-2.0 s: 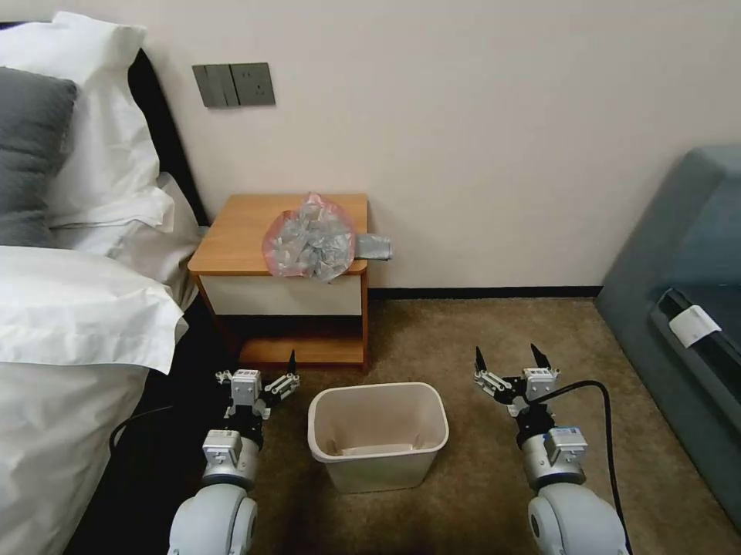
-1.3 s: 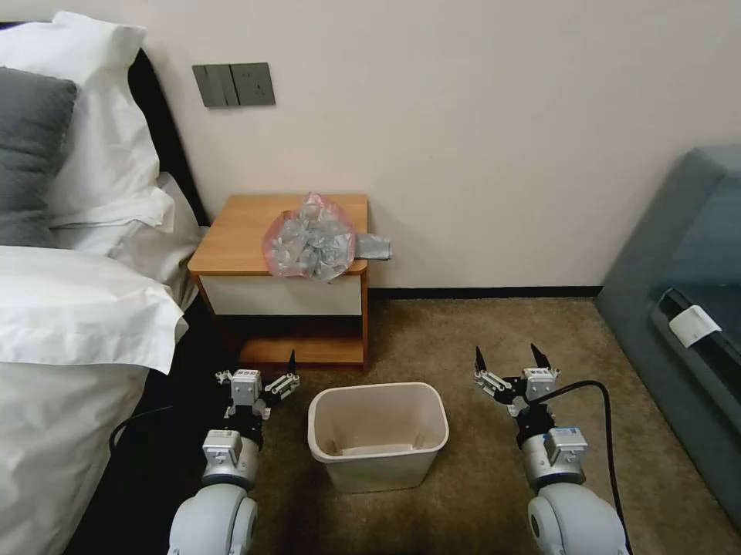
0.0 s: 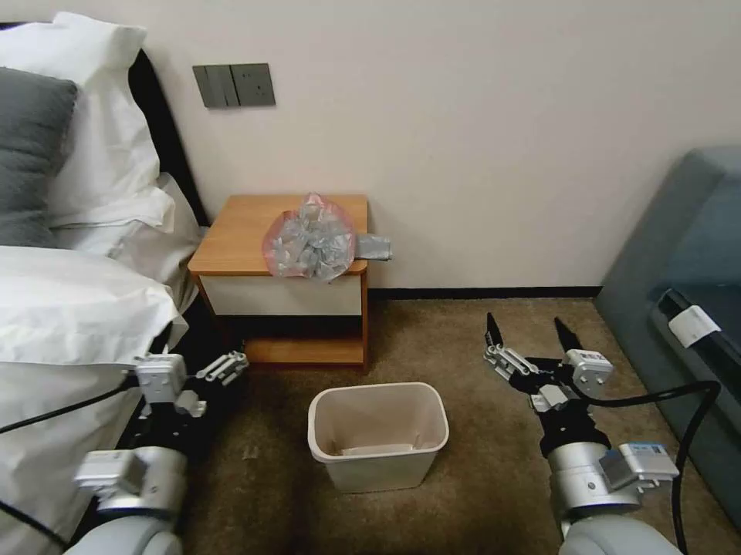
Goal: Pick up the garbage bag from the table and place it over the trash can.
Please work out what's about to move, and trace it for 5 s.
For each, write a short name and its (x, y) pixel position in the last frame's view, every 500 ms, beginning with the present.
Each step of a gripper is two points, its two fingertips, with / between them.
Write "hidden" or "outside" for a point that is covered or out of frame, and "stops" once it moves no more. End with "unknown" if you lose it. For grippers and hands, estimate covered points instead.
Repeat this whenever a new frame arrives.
gray garbage bag with red rim: (317, 239) (317, 239) (317, 239) (317, 239) (317, 239) (317, 239) (315, 250) (312, 293) (314, 363) (316, 420) (322, 425)
robot's left gripper: (176, 325)/(244, 323) (163, 327)/(235, 327) (159, 330)/(231, 328) (160, 329)/(232, 328) (163, 326)/(235, 326) (165, 323)/(236, 324) stops
robot's right gripper: (559, 321)/(493, 316) (521, 331)/(474, 315) (455, 297)/(439, 265) (412, 287)/(408, 250) (385, 259)/(381, 224) (376, 257)/(373, 237) (378, 249)/(378, 248) (375, 275)/(374, 275) (349, 339)/(349, 339) (369, 383)/(369, 383) (394, 399)/(393, 399)

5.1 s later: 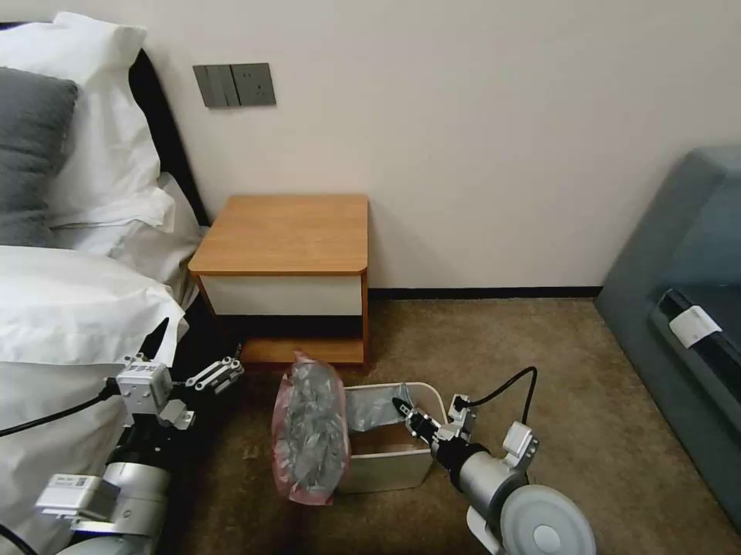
gray garbage bag with red rim: (323, 426) (326, 425) (330, 424) (338, 415) stops
robot's left gripper: (168, 320)/(240, 322) (170, 320)/(241, 323) (172, 320)/(241, 323) (194, 327)/(261, 333) (285, 365)/(343, 378) (298, 392)/(349, 402) (299, 392)/(349, 404) (308, 398)/(357, 408) (298, 407)/(346, 414) (290, 409)/(338, 413) (292, 412)/(338, 414)
robot's right gripper: (397, 403)/(397, 403) (412, 407)/(398, 399) (436, 406)/(401, 387) (452, 388)/(414, 365) (455, 388)/(417, 365) (453, 387)/(416, 362) (456, 384)/(420, 358) (457, 385)/(421, 358) (459, 386)/(423, 359) (463, 390)/(426, 364) (468, 393)/(431, 365)

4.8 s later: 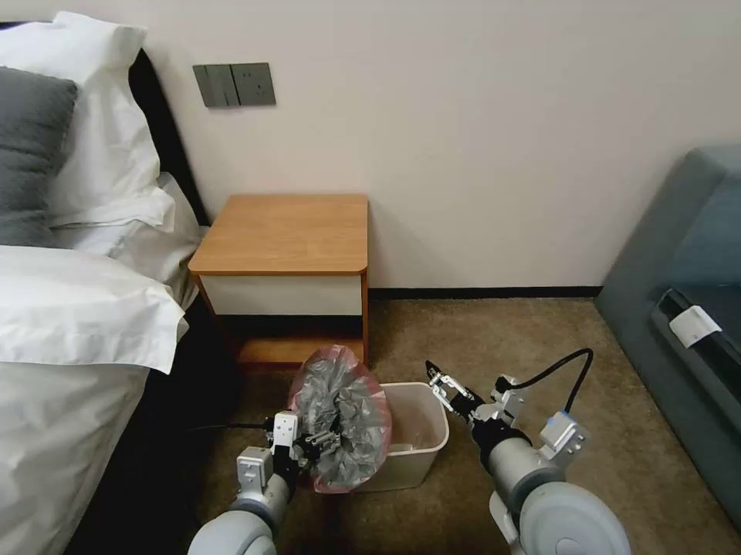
gray garbage bag with red rim: (339, 419) (341, 418) (344, 422) (338, 415) (328, 389) (323, 381) (323, 380) (322, 382) (320, 371) (329, 367) (332, 360)
beige trash can: (377, 436) (377, 436) (380, 438) (377, 415) (371, 382) (369, 372) (370, 370) (370, 370) (358, 365) (343, 362) (333, 358)
robot's left gripper: (291, 411)/(338, 415) (299, 416)/(341, 416) (313, 417)/(330, 416) (317, 405)/(320, 405) (305, 359)/(308, 358) (302, 347)/(305, 347) (300, 345)/(303, 345) (300, 345)/(303, 345) (289, 347)/(292, 347) (276, 351)/(279, 350) (267, 349)/(270, 348)
robot's right gripper: (466, 392)/(429, 364) (468, 394)/(431, 366) (470, 394)/(433, 366) (464, 382)/(425, 359) (400, 371)/(354, 375) (385, 375)/(339, 371) (366, 369)/(343, 364) (353, 363)/(353, 363) (370, 354)/(370, 354) (401, 340)/(401, 340) (417, 337)/(417, 337)

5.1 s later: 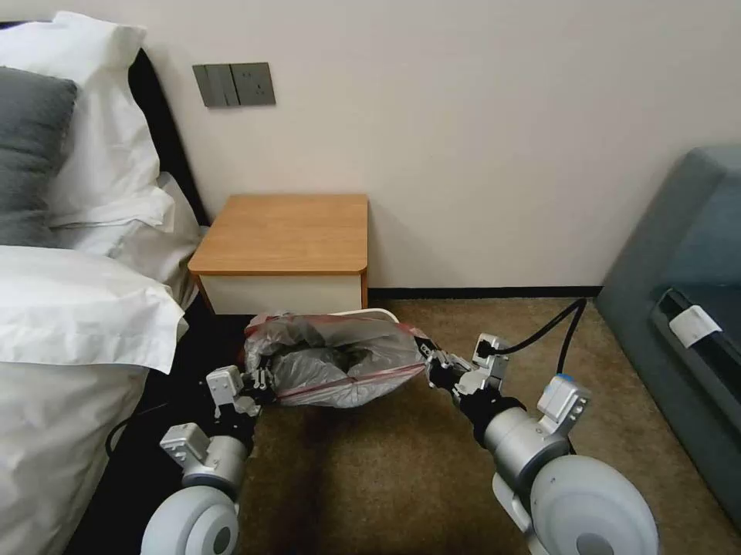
gray garbage bag with red rim: (332, 358) (336, 354) (338, 345) (337, 345) (335, 347) (332, 353) (331, 357) (332, 360) (331, 354) (333, 351) (338, 352)
robot's left gripper: (265, 348)/(269, 347) (268, 346)/(271, 345) (271, 340)/(274, 340) (273, 337)/(276, 336) (273, 335)/(276, 334) (267, 331)/(270, 331) (266, 329)/(269, 329) (263, 328)/(266, 328) (263, 331)/(266, 330) (265, 334)/(268, 334) (270, 335)/(273, 335)
robot's right gripper: (418, 338)/(418, 338) (425, 336)/(425, 336) (426, 338)/(426, 337) (429, 342)/(422, 340) (443, 353)/(412, 343) (451, 370)/(406, 362) (453, 382)/(406, 376) (461, 379)/(413, 377) (473, 352)/(425, 349) (475, 331)/(427, 327) (476, 310)/(430, 307)

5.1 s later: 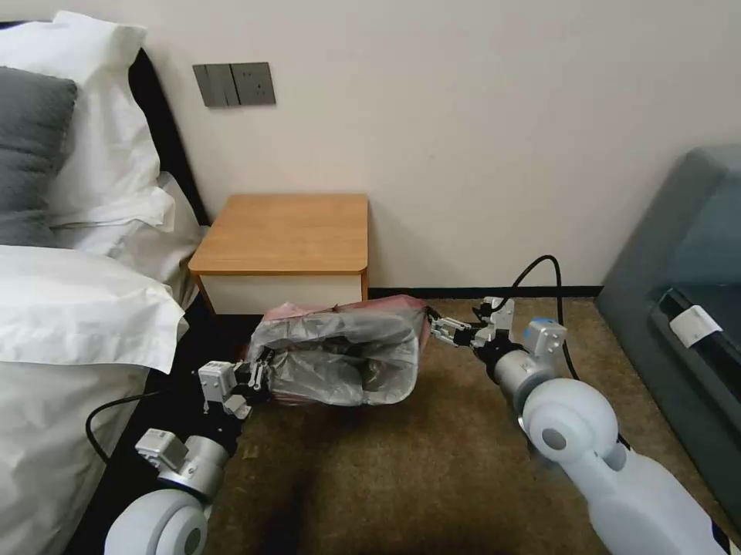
gray garbage bag with red rim: (339, 353) (334, 354) (329, 356) (327, 358) (331, 361) (332, 359) (334, 358) (336, 357) (338, 357) (339, 359) (331, 368)
robot's right gripper: (475, 310)/(429, 308) (463, 318)/(421, 315) (461, 328)/(421, 319) (412, 288)/(372, 309) (330, 340)/(323, 358) (310, 352)/(310, 352) (310, 356)/(310, 356) (321, 354)/(321, 354) (328, 351)/(328, 351) (327, 351)/(327, 352) (309, 338)/(309, 339)

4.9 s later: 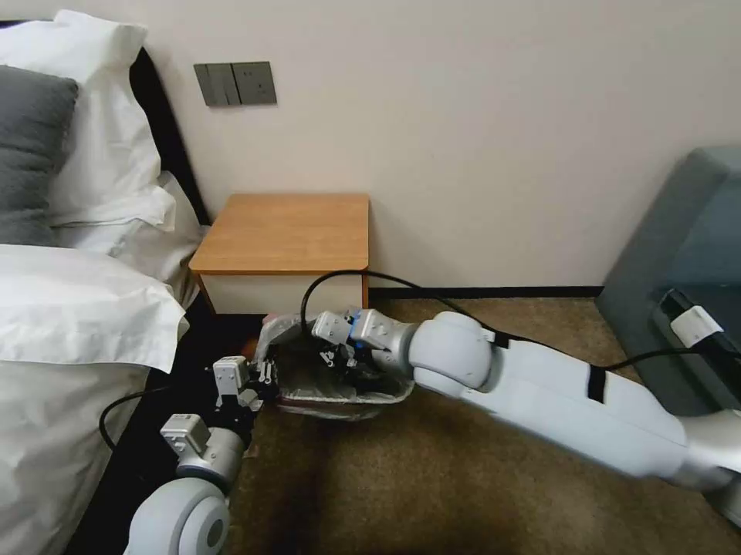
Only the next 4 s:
gray garbage bag with red rim: (332, 365) (328, 377) (340, 401) (360, 434) (362, 446) (361, 443) stops
beige trash can: (335, 367) (330, 378) (343, 402) (362, 435) (365, 447) stops
robot's left gripper: (274, 338)/(277, 338) (262, 361)/(265, 360) (280, 387)/(283, 386) (300, 414)/(303, 413) (302, 433)/(304, 432) (289, 434)/(311, 429) (265, 424)/(313, 417) (205, 376)/(265, 376) (157, 370)/(224, 368)
robot's right gripper: (308, 341)/(307, 342) (360, 321)/(359, 323) (468, 315)/(438, 325) (505, 323)/(446, 336) (497, 324)/(439, 336) (494, 325)/(436, 337) (499, 328)/(440, 339) (507, 355)/(448, 362) (531, 362)/(469, 364)

